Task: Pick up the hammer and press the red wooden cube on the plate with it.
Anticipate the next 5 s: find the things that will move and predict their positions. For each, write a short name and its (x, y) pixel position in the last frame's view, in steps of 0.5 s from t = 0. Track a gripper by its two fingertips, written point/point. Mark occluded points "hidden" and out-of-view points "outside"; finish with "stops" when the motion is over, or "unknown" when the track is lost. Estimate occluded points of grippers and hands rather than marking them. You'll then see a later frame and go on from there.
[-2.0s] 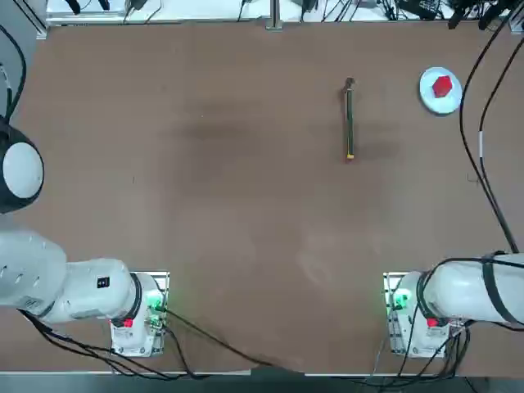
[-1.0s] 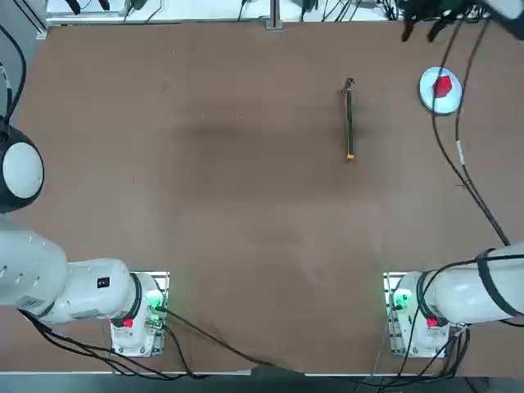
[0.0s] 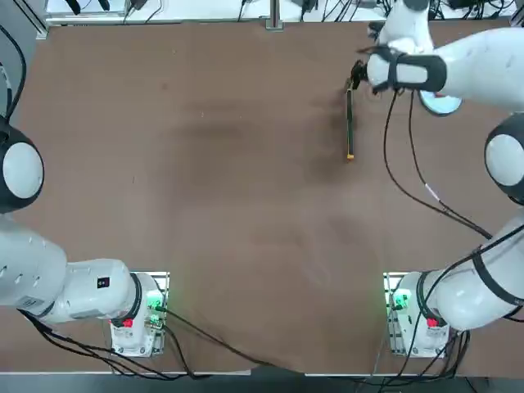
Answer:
green-handled hammer with yellow tip: (350, 119) (350, 119) (350, 119) (350, 119) (350, 112) (396, 90) (446, 77) (458, 79) (449, 93) (458, 84) (466, 82)
right gripper: (354, 88)/(374, 93) (344, 101)/(364, 105) (339, 107)/(359, 111) (344, 111)/(352, 111) (347, 106)/(355, 106) (392, 83)/(400, 84) (442, 70)/(450, 70) (454, 75)/(462, 76) (445, 88)/(453, 88) (453, 80)/(462, 81) (461, 78)/(469, 78)

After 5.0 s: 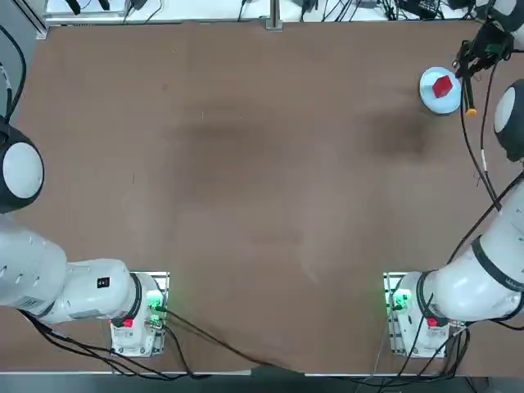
green-handled hammer with yellow tip: (466, 82) (458, 98) (458, 87) (455, 93) (449, 100) (458, 83) (449, 72) (397, 81) (370, 99) (356, 114) (350, 121)
right gripper: (461, 78)/(469, 78) (453, 95)/(461, 95) (454, 83)/(462, 83) (451, 89)/(459, 89) (445, 95)/(454, 96) (452, 79)/(460, 79) (443, 69)/(451, 68) (391, 79)/(400, 77) (365, 94)/(373, 93) (351, 109)/(359, 109) (346, 117)/(355, 117)

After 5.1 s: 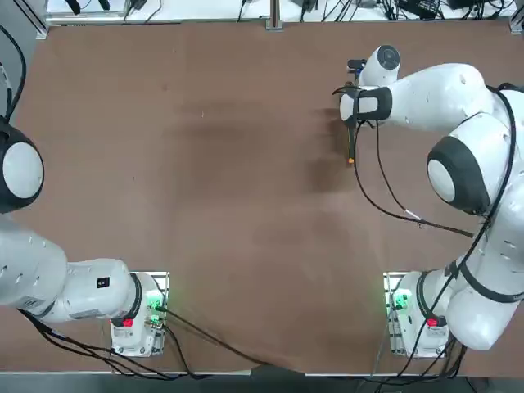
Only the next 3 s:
right gripper: (346, 119)/(354, 119) (339, 114)/(359, 116) (343, 100)/(364, 103) (362, 74)/(384, 77) (381, 50)/(405, 53) (408, 34)/(435, 37) (439, 29)/(468, 32)

